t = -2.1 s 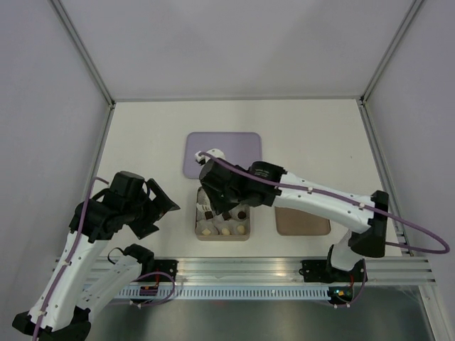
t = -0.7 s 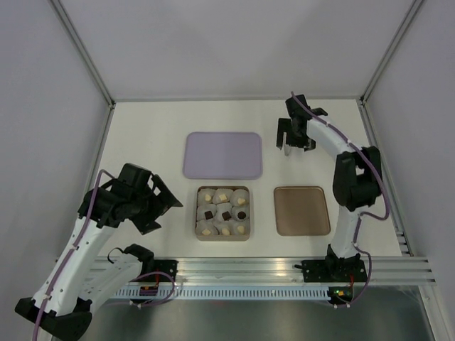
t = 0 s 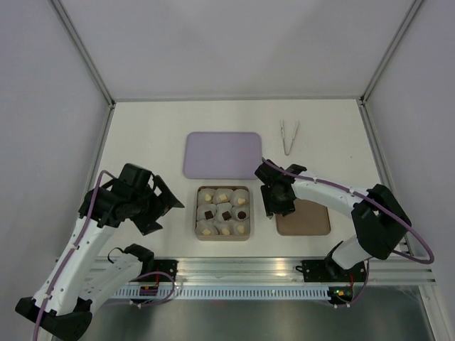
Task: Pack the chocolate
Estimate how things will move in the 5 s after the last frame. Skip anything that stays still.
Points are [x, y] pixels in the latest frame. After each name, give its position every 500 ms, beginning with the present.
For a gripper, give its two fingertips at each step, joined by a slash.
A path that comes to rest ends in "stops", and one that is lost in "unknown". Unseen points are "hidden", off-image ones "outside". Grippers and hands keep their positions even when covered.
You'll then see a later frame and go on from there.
gold square tin lid: [302, 211] [302, 211] [302, 211] [297, 207] [293, 184] [267, 171] [240, 173] [228, 180] [222, 184] [221, 182] hidden
robot's left gripper: [162, 225]/[182, 206] [162, 226]/[182, 207] [162, 227]/[183, 208] [162, 227]/[183, 209] [166, 219]/[188, 201] [193, 185]/[212, 171] [205, 175]/[218, 166] [209, 172]/[210, 171] [204, 180]/[205, 179] [207, 182]/[208, 181] [199, 190]/[213, 168]
robot's right gripper: [271, 217]/[282, 215] [266, 213]/[277, 211] [316, 195]/[329, 198] [322, 206]/[324, 206] [322, 190]/[322, 190] [296, 171]/[296, 171] [265, 167]/[265, 167] [248, 170]/[267, 165] [217, 219]/[230, 190] [217, 212]/[226, 193] [224, 189]/[225, 188]

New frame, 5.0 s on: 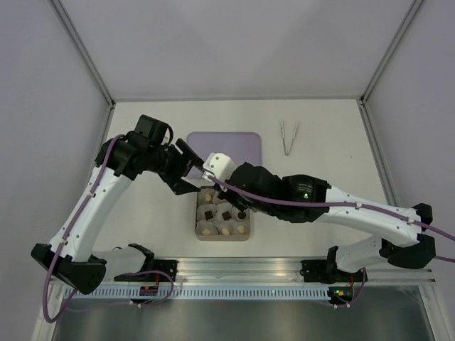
gold square tin lid: hidden hidden [222, 206] [226, 207] [228, 207] [230, 208] [232, 214] [233, 219] [230, 217] [226, 212] [226, 212]
robot's left gripper: [200, 189]/[213, 169] [189, 176]/[208, 154] [183, 200]/[204, 186] [185, 203]/[206, 191] [186, 201]/[207, 191] [189, 203]/[209, 193] [189, 205]/[209, 195] [190, 206]/[210, 196] [190, 208]/[210, 198] [194, 210]/[213, 201] [195, 212]/[213, 203]
robot's right gripper: [224, 190]/[225, 189] [235, 186]/[237, 186] [228, 198]/[229, 199] [240, 194]/[240, 194] [244, 199]/[244, 199] [247, 199]/[247, 200] [250, 205]/[250, 207] [251, 211]/[254, 213] [252, 207]/[254, 208] [244, 200]/[248, 201] [241, 198]/[248, 199]

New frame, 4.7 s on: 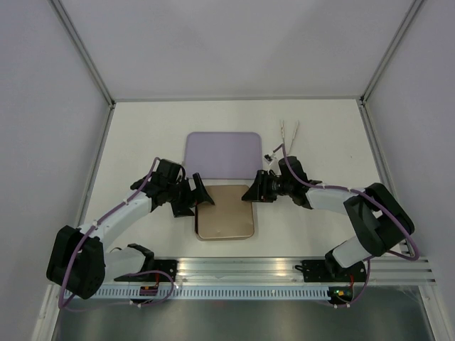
robot's left gripper: [194, 213]/[213, 203] [196, 211]/[211, 203] [196, 211]/[211, 203] [196, 210]/[209, 203] [195, 200]/[209, 192] [196, 193]/[209, 187] [196, 190]/[210, 183] [192, 183]/[208, 175] [203, 194]/[208, 192] [190, 173]/[213, 163] [156, 175]/[179, 161]
robot's right gripper: [243, 199]/[248, 200] [242, 199]/[252, 200] [241, 206]/[250, 206] [241, 203]/[250, 203] [243, 195]/[249, 194] [244, 187]/[248, 187] [242, 185]/[250, 185] [247, 182]/[253, 181] [239, 191]/[242, 190] [241, 176]/[256, 176] [289, 157]/[313, 166]

